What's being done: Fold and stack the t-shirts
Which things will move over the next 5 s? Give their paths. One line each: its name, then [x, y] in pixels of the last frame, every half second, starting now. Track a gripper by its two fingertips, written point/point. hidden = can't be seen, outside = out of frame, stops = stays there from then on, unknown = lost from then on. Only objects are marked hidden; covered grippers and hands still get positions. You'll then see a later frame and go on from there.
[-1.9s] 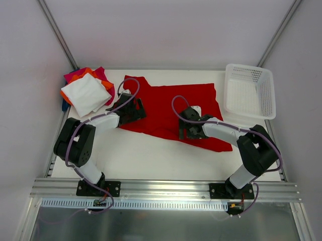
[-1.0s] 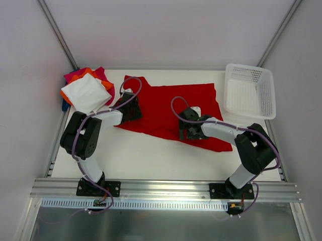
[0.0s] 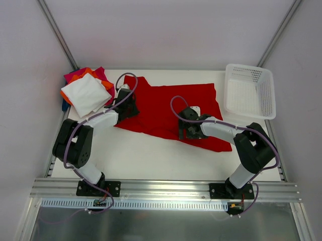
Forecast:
red t-shirt: [171, 111] [170, 111] [170, 111] [170, 111] [170, 112] [168, 116] [167, 120] [165, 123] stops
robot's left gripper: [137, 112]/[137, 112] [133, 111]/[134, 110] [133, 112]/[133, 112] [133, 112]/[134, 111] [132, 116]/[133, 116] [133, 138]/[133, 138] [131, 152]/[131, 151] [124, 167]/[138, 160] [123, 170]/[138, 162] [126, 173]/[130, 171] [130, 167]/[131, 166]
robot's right gripper: [184, 137]/[200, 137] [184, 137]/[200, 137] [184, 138]/[201, 137] [184, 138]/[201, 137] [184, 138]/[201, 137] [185, 138]/[202, 138] [190, 133]/[207, 133] [195, 140]/[213, 140] [204, 144]/[222, 146] [217, 141]/[232, 150] [217, 143]/[231, 153]

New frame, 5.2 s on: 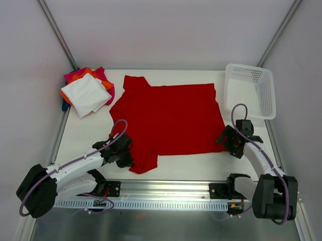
red t-shirt: [165, 123] [165, 123] [165, 123] [167, 121] [168, 119] [168, 115] [170, 111] stops
robot's left gripper: [132, 164]/[133, 164] [133, 163]/[134, 163] [132, 162]/[133, 162] [131, 155]/[131, 155] [121, 142]/[122, 141] [126, 124]/[126, 123] [128, 111]/[128, 111] [131, 105]/[131, 105] [125, 93]/[140, 87] [107, 74]/[120, 67] [117, 81]/[128, 74]
robot's right gripper: [217, 143]/[230, 153] [222, 148]/[222, 148] [227, 145]/[227, 145] [230, 144]/[230, 144] [234, 141]/[234, 141] [232, 136]/[232, 136] [229, 123]/[229, 123] [226, 121]/[229, 123] [220, 116]/[234, 125] [215, 97]/[232, 105] [218, 101]/[235, 109]

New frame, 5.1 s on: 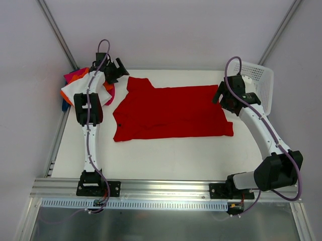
white plastic basket: [248, 88] [248, 88] [248, 88] [248, 88] [248, 88] [252, 90] [258, 93] stops
robot's left gripper: [118, 81]/[129, 74] [125, 83]/[133, 76] [132, 82]/[135, 79] [135, 83]/[135, 83] [124, 85]/[124, 85] [123, 86]/[123, 86] [123, 86]/[123, 86] [124, 86]/[124, 86] [125, 86]/[125, 86] [125, 83]/[125, 83] [125, 83]/[125, 83]
robot's right gripper: [218, 102]/[235, 109] [218, 102]/[235, 110] [218, 105]/[235, 112] [211, 104]/[228, 110] [185, 81]/[200, 86] [201, 87]/[214, 92] [208, 81]/[221, 87] [203, 78]/[215, 84] [202, 78]/[212, 86] [204, 82]/[215, 90] [205, 84]/[216, 92]

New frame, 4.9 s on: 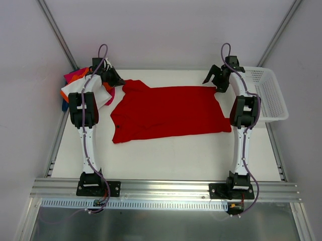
red t-shirt: [168, 110] [168, 110] [168, 110] [168, 110] [168, 110] [168, 110] [169, 109] [171, 111] [172, 117] [172, 120] [172, 120]
robot's left gripper: [125, 83]/[125, 83] [125, 83]/[125, 83] [125, 83]/[125, 83] [126, 83]/[126, 83] [126, 83]/[126, 83] [125, 83]/[126, 83] [124, 76]/[124, 76] [128, 85]/[129, 85] [128, 97]/[128, 97] [123, 109]/[123, 109] [116, 119]/[131, 112]
robot's right gripper: [205, 84]/[216, 91] [207, 84]/[219, 91] [208, 80]/[220, 87] [205, 83]/[216, 91] [210, 84]/[210, 84] [210, 85]/[210, 85] [221, 84]/[221, 84] [222, 91]/[222, 91] [223, 103]/[223, 103] [223, 113]/[227, 115] [216, 108]/[230, 117]

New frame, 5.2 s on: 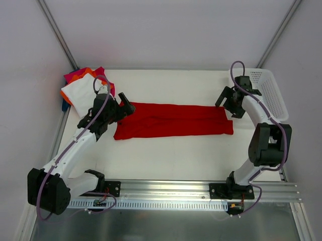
red t-shirt: [172, 120] [172, 120] [172, 120] [172, 121] [174, 122] [170, 124] stops
robot's left gripper: [119, 115]/[134, 108] [130, 130]/[130, 130] [133, 132]/[134, 132] [137, 128]/[138, 128] [141, 116]/[141, 115] [158, 92]/[158, 91] [153, 83]/[163, 77] [129, 77]/[143, 72] [134, 146]/[148, 143] [143, 166]/[157, 163] [155, 167]/[168, 164]
robot's right gripper: [218, 107]/[232, 116] [211, 98]/[211, 98] [205, 110]/[205, 110] [204, 117]/[204, 117] [195, 133]/[195, 133] [177, 143]/[177, 143] [166, 147]/[166, 147] [166, 140]/[183, 139] [179, 152]/[196, 152] [182, 161]/[196, 162] [181, 160]/[189, 161]

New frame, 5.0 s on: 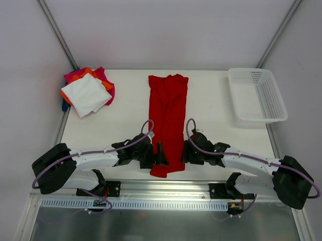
red t-shirt: [168, 125] [168, 125] [168, 125] [168, 125] [168, 125] [168, 125] [168, 123] [168, 116] [168, 110] [168, 107] [168, 106]
robot's left gripper: [155, 167]/[168, 164] [156, 168]/[161, 167] [156, 168]/[156, 168] [154, 167]/[155, 167] [155, 167]/[156, 167] [156, 167]/[156, 167] [156, 164]/[157, 164] [157, 147]/[157, 147] [160, 124]/[160, 124] [160, 120]/[160, 120] [159, 116]/[159, 115]
robot's right gripper: [181, 160]/[190, 161] [185, 161]/[185, 161] [185, 161]/[185, 161] [181, 161]/[196, 162] [177, 160]/[191, 162] [180, 162]/[180, 162] [184, 162]/[184, 162] [180, 148]/[180, 148] [181, 130]/[181, 130] [180, 127]/[180, 127] [179, 118]/[181, 118]

